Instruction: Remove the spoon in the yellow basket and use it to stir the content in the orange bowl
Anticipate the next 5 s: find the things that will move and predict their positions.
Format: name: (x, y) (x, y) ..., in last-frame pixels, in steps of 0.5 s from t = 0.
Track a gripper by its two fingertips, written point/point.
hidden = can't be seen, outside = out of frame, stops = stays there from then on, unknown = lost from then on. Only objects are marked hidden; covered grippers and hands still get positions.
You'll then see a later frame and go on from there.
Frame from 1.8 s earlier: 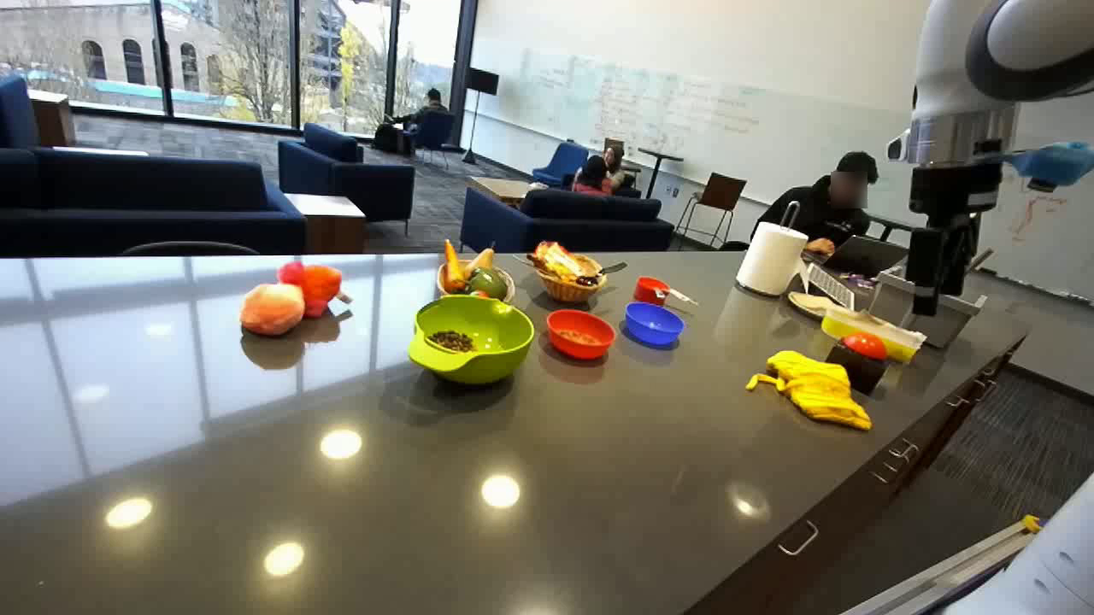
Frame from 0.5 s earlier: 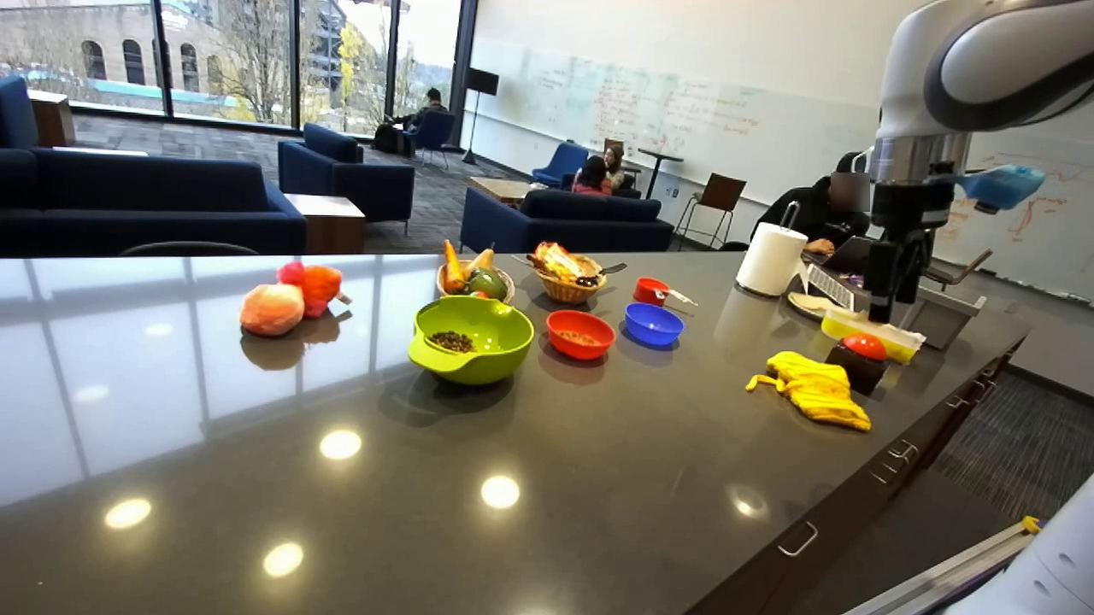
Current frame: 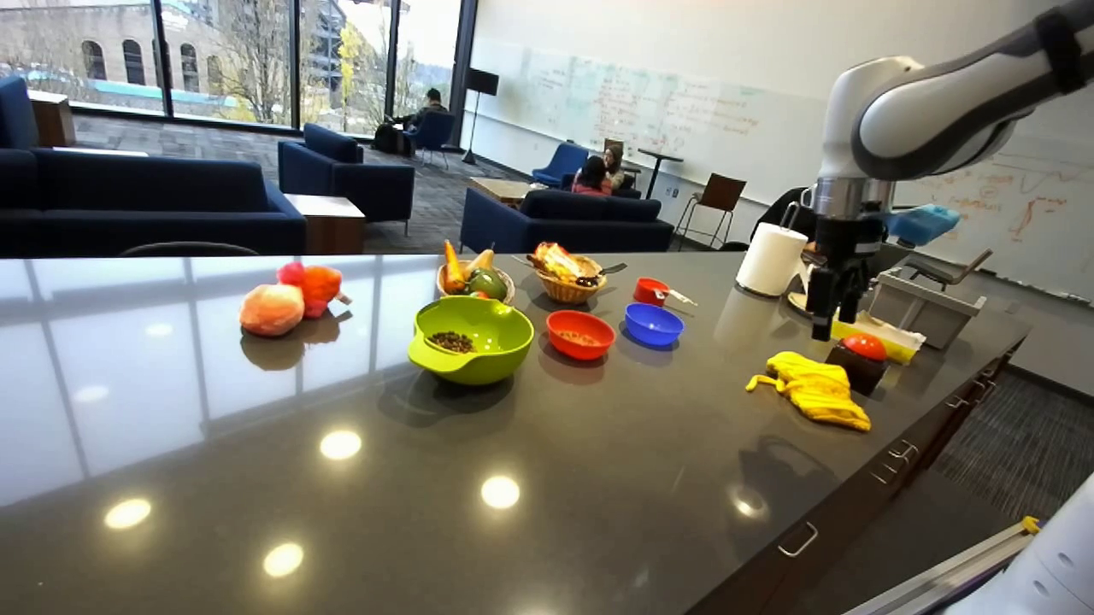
gripper: (844, 323)/(821, 340) (789, 315)/(765, 329) (755, 295)/(730, 307) (732, 276)/(709, 287) (706, 269)/(685, 278) (681, 262)/(661, 268) (659, 259)/(638, 263) (640, 269)/(623, 272) (620, 288)/(614, 292) (616, 284)/(623, 292) (604, 278)/(616, 290)

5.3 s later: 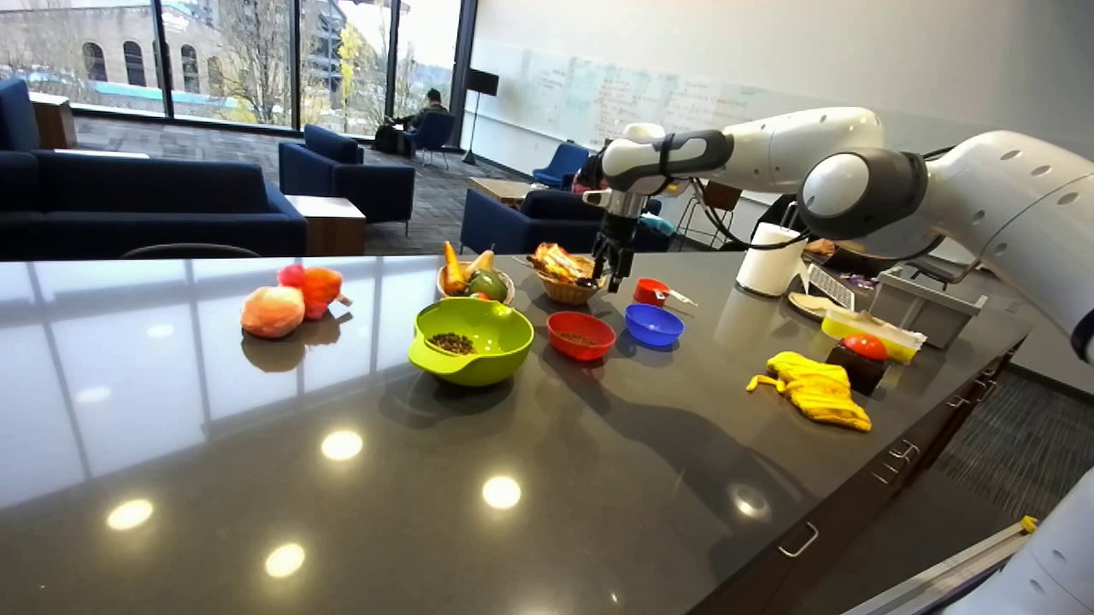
yellow wicker basket with toy food: (569, 280) (569, 280) (572, 282) (573, 282) (576, 283) (575, 284) (580, 287) (583, 287) (586, 289) (594, 291) (600, 294)
gripper: (597, 278)/(613, 292) (594, 289)/(613, 303) (593, 294)/(614, 307) (600, 288)/(622, 302) (604, 289)/(626, 302) (599, 292)/(621, 304) (603, 298)/(626, 309) (610, 299)/(632, 309) (616, 297)/(636, 306) (629, 297)/(645, 306) (627, 291)/(641, 302)

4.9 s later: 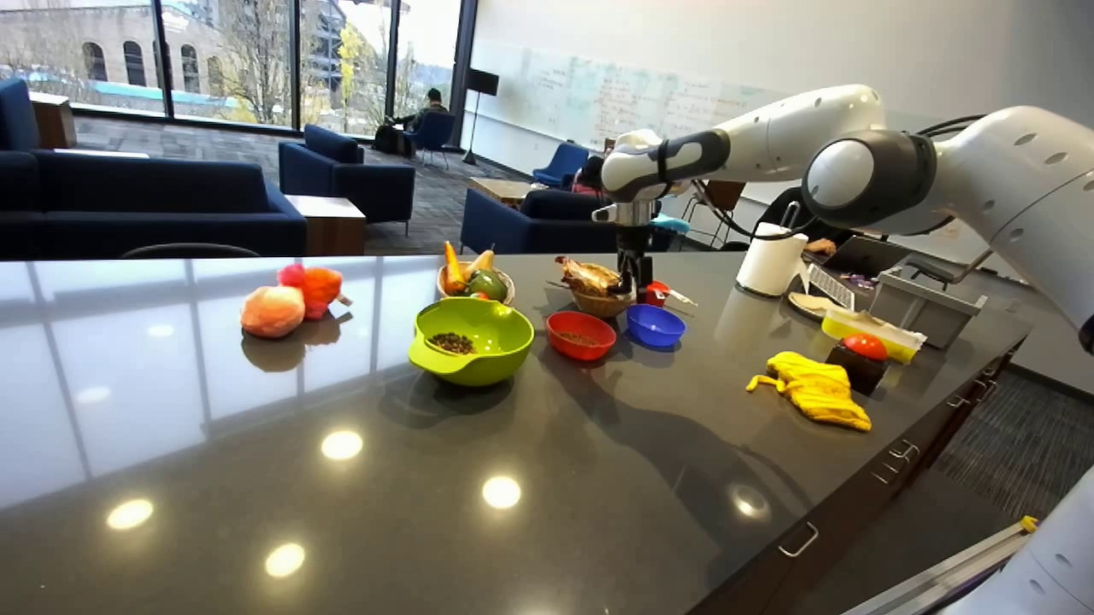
gripper: (629, 293)/(643, 302) (617, 288)/(630, 300) (592, 274)/(607, 288) (573, 279)/(591, 293) (566, 279)/(588, 294) (562, 276)/(585, 292) (562, 275)/(583, 291) (557, 279)/(578, 296) (557, 284)/(575, 299) (564, 290)/(570, 295) (569, 289)/(570, 290)

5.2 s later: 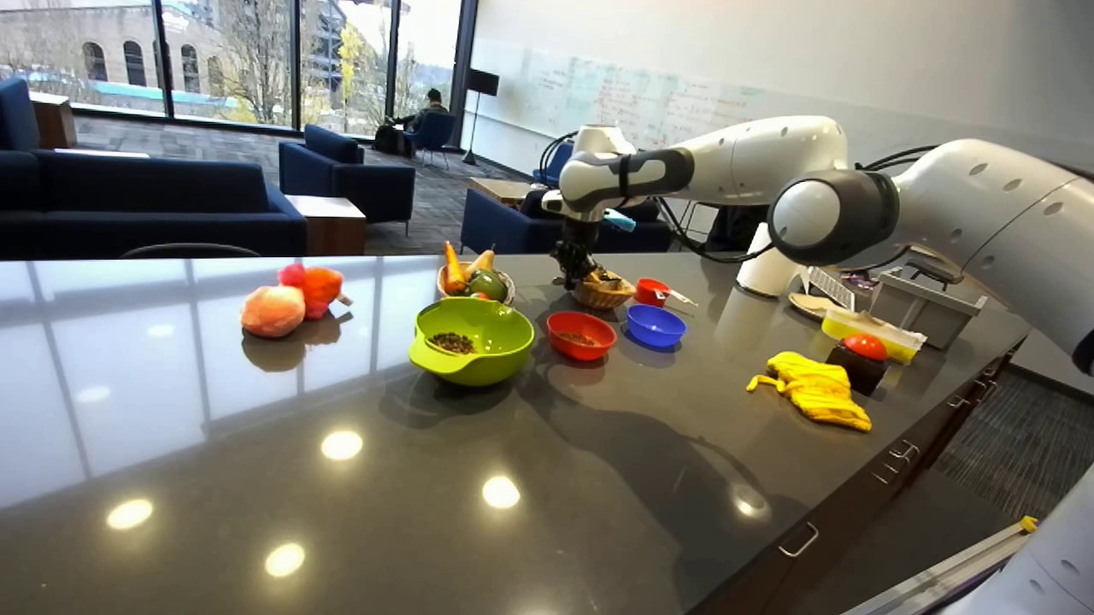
metal fork: (595, 282) (594, 278) (588, 277) (599, 267) (610, 258) (620, 250) (618, 255) (619, 265) (626, 282) (641, 307) (644, 307)
gripper: (570, 287)/(571, 288) (571, 285)/(572, 285) (563, 283)/(564, 284) (561, 276)/(562, 276) (579, 262)/(580, 263) (598, 259)/(599, 260) (589, 263)/(589, 263) (588, 266)/(588, 267) (595, 284)/(595, 285) (610, 311)/(610, 312) (614, 312)/(614, 313)

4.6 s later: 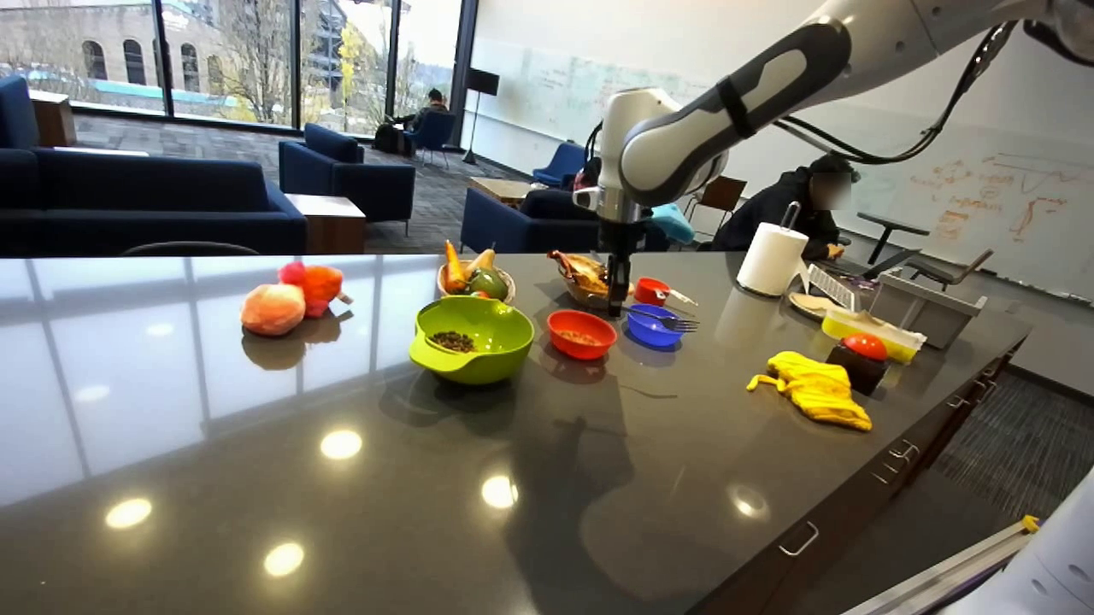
metal fork: (644, 313) (644, 306) (621, 305) (595, 303) (570, 303) (550, 302) (538, 291) (529, 280) (528, 278) (533, 278) (540, 285)
gripper: (613, 315)/(613, 316) (613, 308)/(613, 309) (595, 295)/(596, 296) (576, 295)/(576, 296) (546, 304)/(546, 305) (523, 300)/(523, 300) (515, 283)/(514, 284) (510, 270)/(510, 271) (510, 272)/(509, 272) (517, 269)/(516, 269) (527, 278)/(526, 278)

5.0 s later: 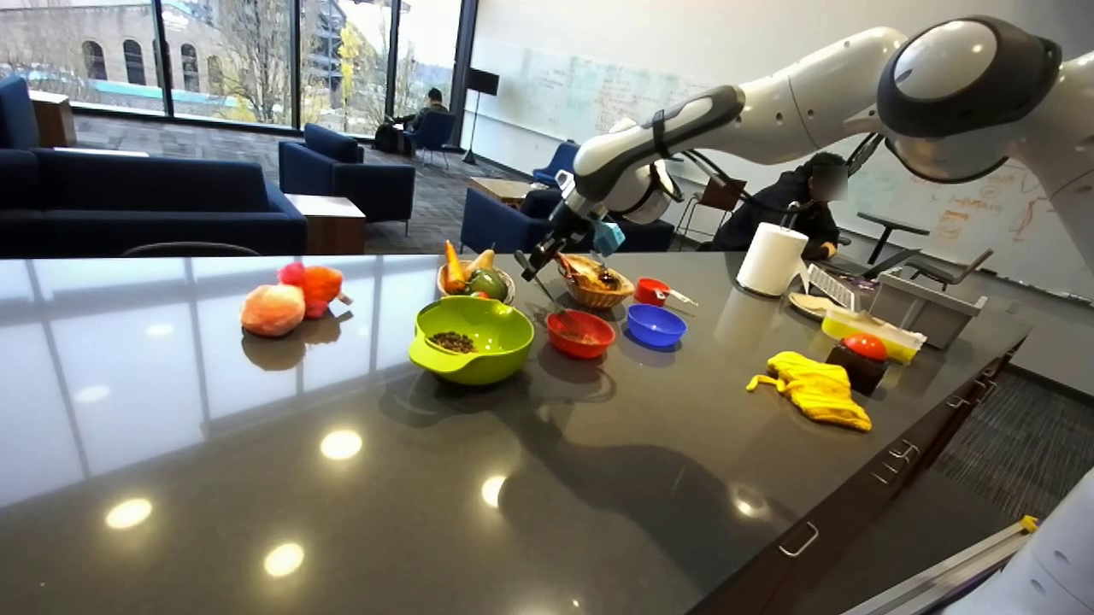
metal fork: (540, 285) (547, 295) (540, 296) (538, 299) (556, 300) (564, 300) (566, 300) (559, 303) (553, 307) (548, 305) (537, 303)
gripper: (527, 278)/(526, 278) (531, 282)/(530, 283) (523, 283)/(522, 283) (519, 285)/(518, 286) (541, 291)/(540, 291) (553, 293)/(553, 293) (551, 293)/(551, 293) (543, 298)/(543, 298) (536, 298)/(536, 299) (531, 296)/(531, 296) (515, 297)/(515, 297)

